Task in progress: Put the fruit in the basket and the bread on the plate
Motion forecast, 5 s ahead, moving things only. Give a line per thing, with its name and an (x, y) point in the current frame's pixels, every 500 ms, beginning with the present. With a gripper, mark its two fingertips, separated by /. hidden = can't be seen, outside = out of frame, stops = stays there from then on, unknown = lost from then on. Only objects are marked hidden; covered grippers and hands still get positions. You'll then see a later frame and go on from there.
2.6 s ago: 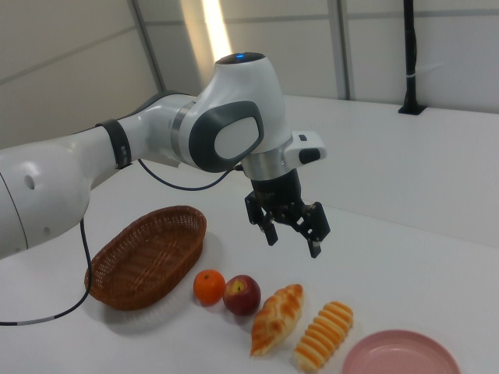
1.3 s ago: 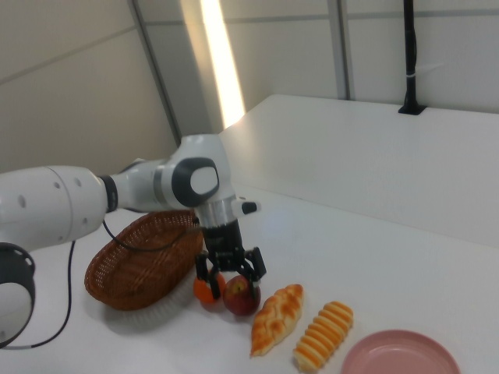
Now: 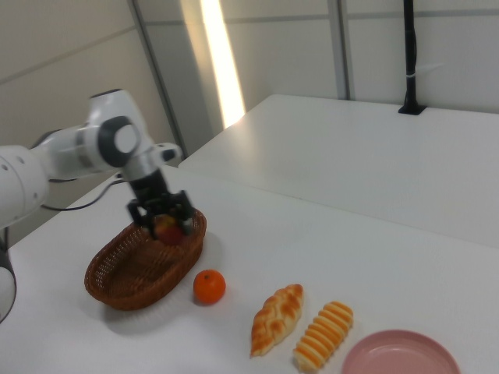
red apple: (169, 229) (165, 241) (161, 253) (159, 260) (159, 260) (159, 260) (159, 260) (159, 260) hidden hidden hidden
braided bread: (277, 319) (277, 319) (277, 319) (277, 319) (277, 319) (277, 319) (290, 311) (308, 303) (357, 341) (383, 360) (383, 361)
gripper: (189, 233)/(160, 237) (164, 261)/(138, 269) (173, 235)/(144, 241) (251, 250)/(221, 248) (291, 295)/(258, 293) (292, 312)/(271, 311) (288, 310)/(281, 310) (320, 292)/(313, 291) (389, 345)/(381, 342) (395, 359)/(371, 351) (358, 294)/(318, 284)

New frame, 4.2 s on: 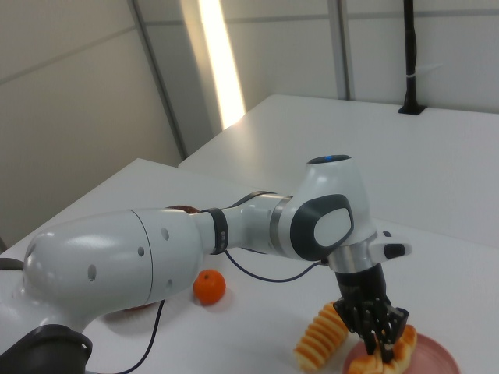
orange: (209, 286) (209, 286) (209, 286) (208, 286) (207, 286) (205, 283) (199, 259) (193, 234) (189, 231) (186, 237) (184, 241)
gripper: (389, 360)/(376, 356) (394, 338)/(358, 325) (296, 270)/(260, 266) (237, 266)/(202, 267) (217, 281)/(184, 283) (217, 285)/(191, 287) (225, 282)/(199, 282) (212, 243)/(185, 243) (196, 224)/(173, 226) (195, 231)/(168, 234) (216, 218)/(187, 218)

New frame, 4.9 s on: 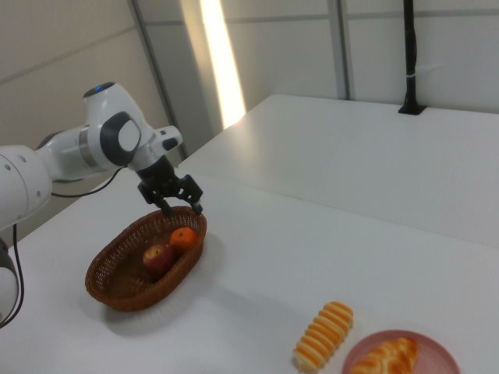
ridged bread roll: (324, 336) (324, 336) (327, 335) (334, 334) (349, 335) (392, 344) (422, 365) (425, 366) stops
gripper: (200, 212)/(172, 213) (282, 261)/(250, 256) (327, 316)/(293, 312) (341, 332)/(318, 329) (359, 324)/(349, 321) (408, 344)/(396, 338) outside/(421, 368) (442, 371)/(404, 351) (386, 274)/(347, 254) (329, 223)/(293, 205) (332, 230)/(296, 213)

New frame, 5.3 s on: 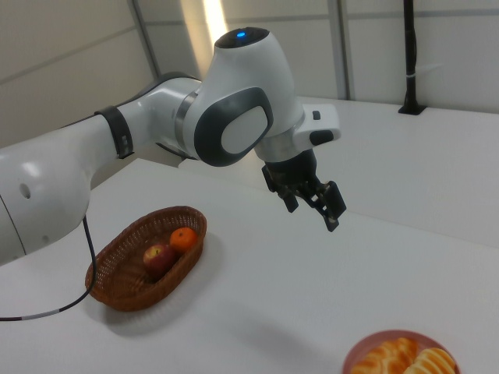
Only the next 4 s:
gripper: (334, 228)/(297, 210) (329, 224)/(292, 207) (329, 224)/(291, 207) (326, 226)/(289, 209) stops

